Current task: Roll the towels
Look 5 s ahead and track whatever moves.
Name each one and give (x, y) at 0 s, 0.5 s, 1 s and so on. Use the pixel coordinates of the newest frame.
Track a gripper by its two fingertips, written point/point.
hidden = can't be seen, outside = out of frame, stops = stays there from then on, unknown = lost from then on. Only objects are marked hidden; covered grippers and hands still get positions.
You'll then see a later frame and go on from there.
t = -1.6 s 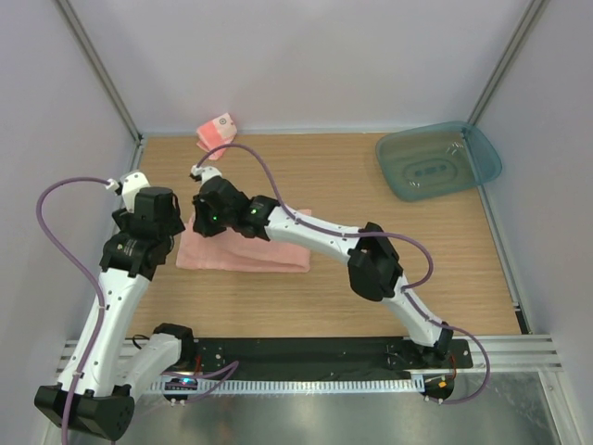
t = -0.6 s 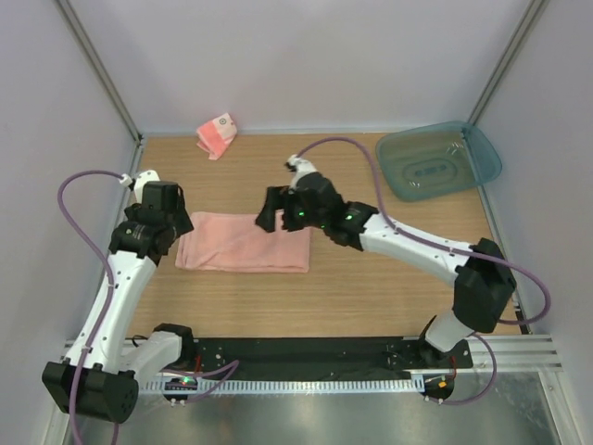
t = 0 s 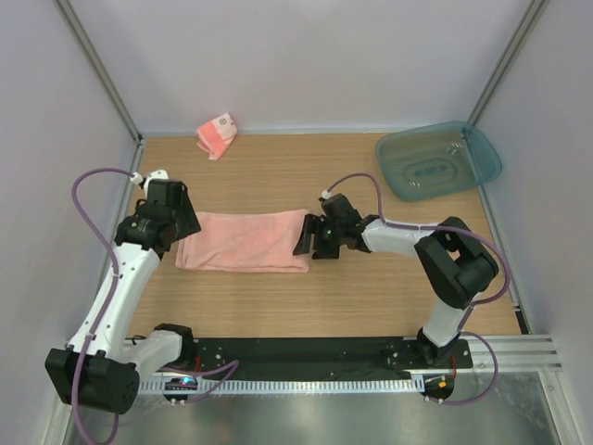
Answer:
large pink towel: (245, 241) (260, 245) (276, 248) (290, 251) stops
robot's left gripper: (166, 234)/(191, 225) (181, 234)/(203, 225) (221, 232)/(238, 227) (246, 237)/(248, 236) (237, 222)/(238, 222) (219, 229)/(236, 226) (252, 243)/(254, 242) (249, 263)/(251, 263) (242, 256)/(244, 256) (237, 264)/(239, 264) (235, 272)/(237, 271)
robot's right gripper: (295, 252)/(313, 257) (309, 264)/(311, 264) (350, 267)/(353, 267) (351, 268)/(354, 269) (349, 269)/(355, 270) (345, 264)/(371, 265) (322, 263)/(324, 264) (331, 281)/(332, 281) (331, 276)/(332, 276) (312, 229)/(312, 229) (332, 230)/(332, 231)

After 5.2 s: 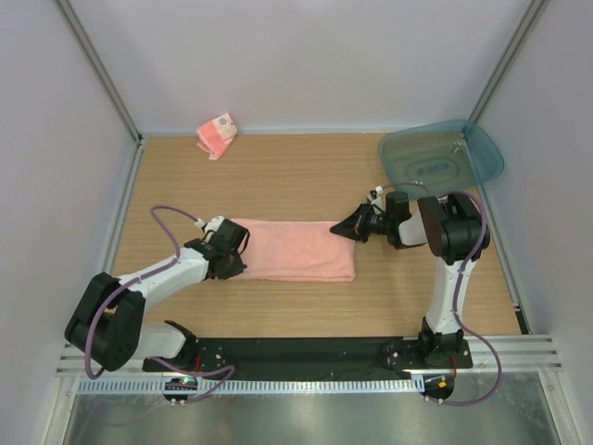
robot's left gripper: (235, 271)/(236, 270) (235, 267)/(236, 267) (225, 263)/(226, 263) (222, 263)/(223, 263) (222, 263)/(222, 263) (212, 247)/(222, 243) (290, 248)/(313, 253) (310, 246)/(341, 261) (324, 261)/(350, 277) (333, 273)/(357, 288) (329, 285)/(349, 298)
robot's right gripper: (332, 231)/(332, 231) (331, 224)/(332, 225) (334, 265)/(334, 266) (331, 259)/(334, 261) (332, 280)/(334, 282) (337, 249)/(343, 252) (385, 215)/(407, 226) (386, 217)/(411, 228) (389, 219)/(416, 231) stops

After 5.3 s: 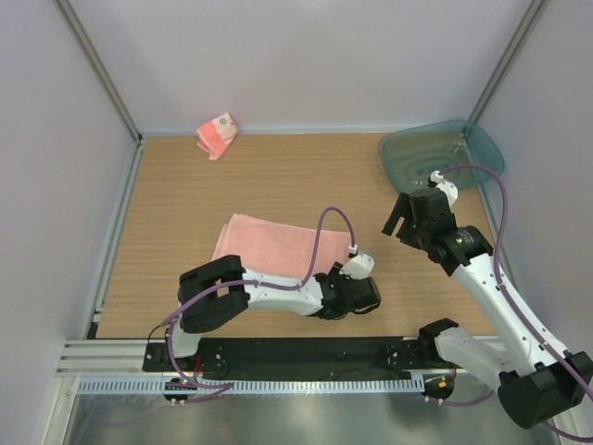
large pink towel: (282, 254) (284, 255) (276, 255) (275, 255) (273, 255) (272, 257) (271, 259) (266, 262) (261, 262) (258, 262) (256, 261)
robot's left gripper: (331, 287)/(344, 295) (334, 286)/(337, 288) (324, 287)/(327, 288) (322, 288)/(325, 289) (320, 288)/(323, 289) (320, 287)/(323, 287) (305, 284)/(307, 283) (293, 301)/(294, 299) (283, 302)/(284, 300) (280, 302)/(282, 300) (277, 283)/(293, 280)
robot's right gripper: (388, 225)/(415, 236) (378, 236)/(405, 246) (347, 254)/(368, 266) (336, 251)/(350, 260) (341, 248)/(342, 249) (346, 209)/(368, 218) (341, 209)/(362, 216) (316, 250)/(324, 252) (306, 262)/(309, 262) (302, 270)/(304, 270) (300, 268)/(302, 269)

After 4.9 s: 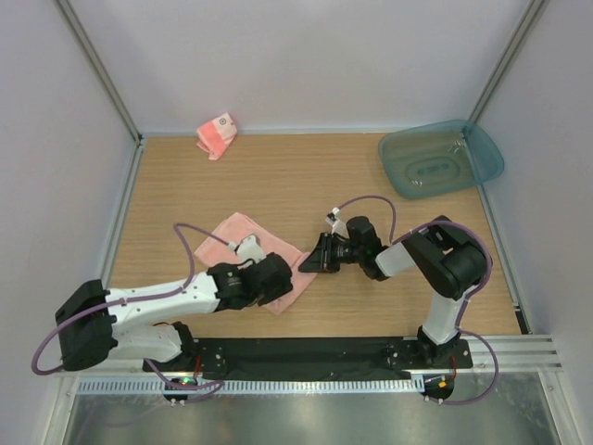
large pink towel: (256, 261) (256, 262) (257, 262) (260, 263) (263, 264) (267, 265) (275, 267) (281, 265) stops
robot's left gripper: (276, 291)/(290, 283) (275, 276)/(292, 278) (285, 293)/(285, 293) (287, 293)/(288, 293) (297, 288)/(297, 288) (304, 287)/(304, 287) (316, 283)/(316, 283) (314, 282)/(324, 280) (315, 285)/(331, 289) (327, 291)/(352, 303) (325, 293)/(349, 306)
robot's right gripper: (299, 268)/(301, 269) (299, 268)/(302, 268) (299, 265)/(301, 265) (295, 246)/(312, 246) (317, 273)/(335, 276) (309, 264)/(321, 268) (320, 262)/(324, 263) (326, 258)/(331, 259) stops

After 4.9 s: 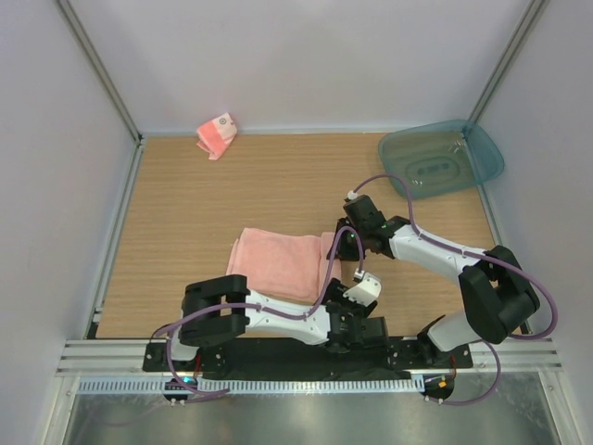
large pink towel: (284, 265) (284, 265) (276, 263) (273, 262) (269, 260) (264, 259) (260, 259) (259, 259) (262, 257) (277, 252) (281, 254)
robot's left gripper: (326, 293)/(349, 306) (324, 297)/(330, 299) (315, 297)/(316, 297) (305, 295)/(306, 295) (297, 290)/(298, 289) (289, 287)/(290, 286) (290, 286)/(290, 285) (289, 286)/(289, 285) (279, 296)/(287, 282) (275, 282)/(291, 276) (297, 279)/(317, 285)
robot's right gripper: (329, 257)/(334, 258) (327, 259)/(332, 260) (324, 260)/(336, 262) (328, 239)/(343, 243) (333, 229)/(348, 233) (310, 246)/(327, 253) (297, 251)/(312, 257) (288, 252)/(296, 255) (294, 249)/(301, 251) (310, 249)/(318, 251) (312, 251)/(321, 252)

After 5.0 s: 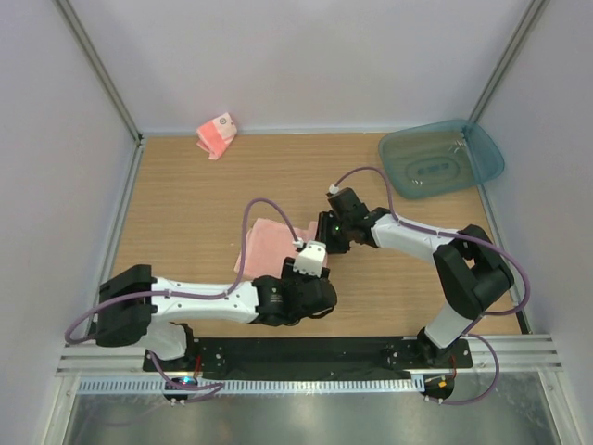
large pink towel: (281, 254) (282, 255) (282, 255) (281, 255) (282, 258) (284, 260) (287, 265) (282, 266) (281, 264) (277, 266) (271, 269)
robot's left gripper: (297, 279)/(317, 285) (306, 276)/(328, 287) (304, 278)/(326, 289) (311, 278)/(312, 279) (310, 280)/(312, 280) (305, 282)/(307, 282) (300, 286)/(303, 285) (292, 286)/(293, 285) (293, 287)/(294, 285) (289, 288)/(289, 286) (271, 292)/(275, 285)
robot's right gripper: (312, 251)/(321, 252) (313, 252)/(322, 253) (313, 252)/(321, 253) (312, 250)/(320, 251) (308, 251)/(322, 252) (310, 241)/(331, 244) (326, 216)/(347, 220) (320, 230)/(339, 235) (300, 249)/(316, 254) (296, 255)/(311, 259) (291, 259)/(299, 261)

